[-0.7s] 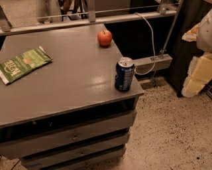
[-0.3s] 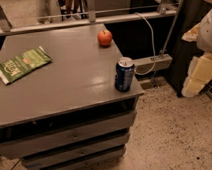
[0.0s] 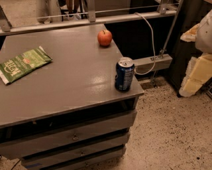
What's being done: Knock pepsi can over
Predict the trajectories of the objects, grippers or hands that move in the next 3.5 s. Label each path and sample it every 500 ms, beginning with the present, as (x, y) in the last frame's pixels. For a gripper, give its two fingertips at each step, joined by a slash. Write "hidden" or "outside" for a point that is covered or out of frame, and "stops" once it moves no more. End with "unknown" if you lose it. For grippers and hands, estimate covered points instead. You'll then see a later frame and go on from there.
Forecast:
blue pepsi can: (125, 74) (125, 74) (124, 74) (123, 72) (108, 69) (88, 67) (80, 67) (79, 68)
robot gripper: (181, 38)/(182, 94) (165, 44)/(165, 93) (146, 49)/(145, 92) (125, 53)/(124, 91) (101, 50)/(97, 85) (74, 45)/(69, 80) (72, 43)/(67, 78) (82, 43)/(78, 77)

